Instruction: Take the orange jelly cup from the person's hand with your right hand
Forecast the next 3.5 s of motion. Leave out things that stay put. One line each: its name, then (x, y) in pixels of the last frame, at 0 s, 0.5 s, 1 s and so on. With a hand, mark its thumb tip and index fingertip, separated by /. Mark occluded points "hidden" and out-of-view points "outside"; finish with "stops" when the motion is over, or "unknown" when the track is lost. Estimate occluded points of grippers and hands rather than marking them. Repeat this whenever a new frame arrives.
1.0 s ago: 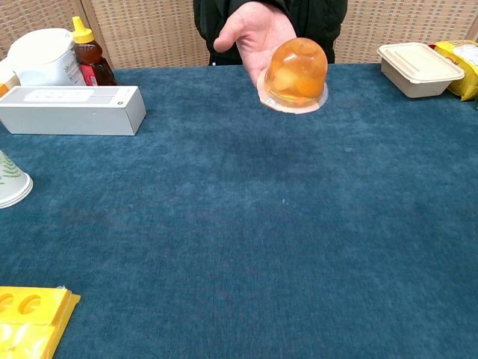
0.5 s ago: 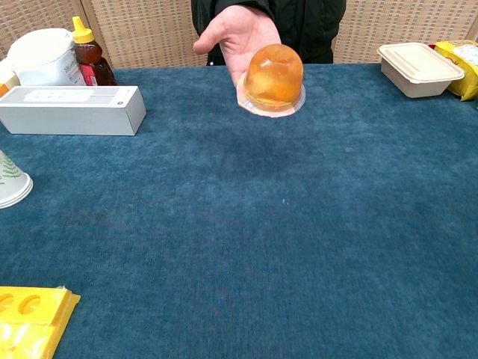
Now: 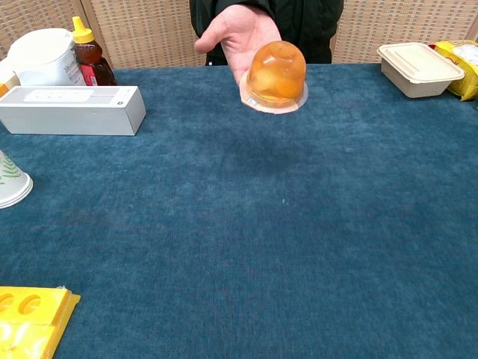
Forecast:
orange jelly cup: (276, 78) (285, 71) (289, 60) (325, 38) (400, 37) (425, 131) (416, 167) (414, 170)
human hand: (198, 47)/(264, 105) (204, 43)/(273, 99) (202, 37)/(275, 90) (211, 27)/(295, 74) (201, 24)/(281, 72) (185, 23)/(261, 71) (180, 23)/(255, 71) (177, 26)/(251, 73)
robot hand: outside (323, 79)/(304, 6) (294, 90)/(259, 25) (321, 56)/(299, 7) (391, 56)/(374, 9) (417, 147)/(402, 112) (439, 158)/(408, 90) outside

